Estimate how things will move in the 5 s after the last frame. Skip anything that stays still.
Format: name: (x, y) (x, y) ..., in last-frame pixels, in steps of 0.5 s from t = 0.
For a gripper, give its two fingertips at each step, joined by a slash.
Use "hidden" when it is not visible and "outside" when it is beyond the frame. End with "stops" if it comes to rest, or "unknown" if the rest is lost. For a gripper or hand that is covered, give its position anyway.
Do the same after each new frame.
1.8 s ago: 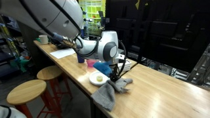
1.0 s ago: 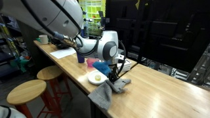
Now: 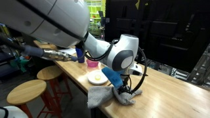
grey knitted towel: (111, 96) (116, 98) (124, 102) (131, 105) (136, 106) (142, 105) (146, 104) (149, 102) (148, 99) (145, 97) (141, 94)
gripper: (120, 94)/(119, 93) (124, 100)/(123, 98) (133, 107)/(132, 106) (140, 111)/(139, 109) (146, 112)/(146, 111) (150, 110)/(150, 109) (154, 107)/(153, 105) (155, 102)/(154, 101) (154, 99)/(153, 97) (151, 96)/(150, 95) (147, 92)/(146, 91)

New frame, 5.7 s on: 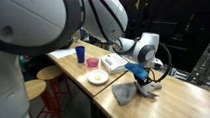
grey knitted towel: (135, 91) (128, 88) (123, 83) (122, 80) (123, 77) (126, 74) (131, 74) (141, 77) (152, 81) (160, 84) (165, 90)
gripper: (140, 87)/(139, 87) (133, 84)/(132, 83) (127, 78)/(127, 78) (126, 75)/(125, 75) (127, 73)/(126, 73) (130, 71)/(129, 71) (138, 73)/(137, 72) (153, 78)/(152, 78) (162, 83)/(161, 82) (169, 89)/(167, 88) (173, 94)/(172, 94)

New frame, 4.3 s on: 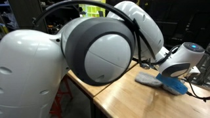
grey knitted towel: (159, 83) (163, 88) (168, 94) (171, 99) (173, 103) (172, 105) (170, 106) (165, 106) (161, 106) (158, 106) (157, 107)
gripper: (166, 86)/(165, 86) (172, 92)/(170, 92) (176, 99)/(175, 98) (181, 107)/(179, 106) (183, 114)/(181, 112) (182, 117)/(180, 116) (177, 117)/(176, 116) (169, 115)/(167, 114) (163, 115)/(161, 114) outside/(161, 117) outside/(161, 117)

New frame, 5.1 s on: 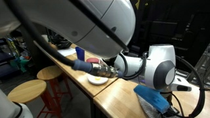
grey knitted towel: (157, 107) (155, 111) (151, 114) (148, 115) (142, 115) (134, 113) (131, 110) (128, 108) (124, 106) (119, 103) (116, 101)
gripper: outside/(161, 117) outside outside outside outside outside outside (129, 113)/(128, 112) (125, 107)/(124, 106) (118, 105)/(117, 104) (113, 102)/(112, 101)

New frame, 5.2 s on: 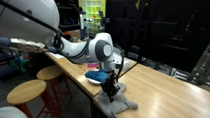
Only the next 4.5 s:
grey knitted towel: (114, 101) (111, 98) (113, 91) (116, 87) (121, 80) (124, 75) (138, 83) (154, 91) (155, 93) (156, 94)
gripper: (112, 102)/(111, 101) (109, 98)/(108, 98) (111, 90)/(110, 90) (114, 87)/(113, 86) (121, 79)/(120, 79) (126, 73)/(125, 73) (137, 77)/(136, 76) (163, 87)/(162, 87) (164, 88)/(162, 87) (167, 89)/(158, 86)

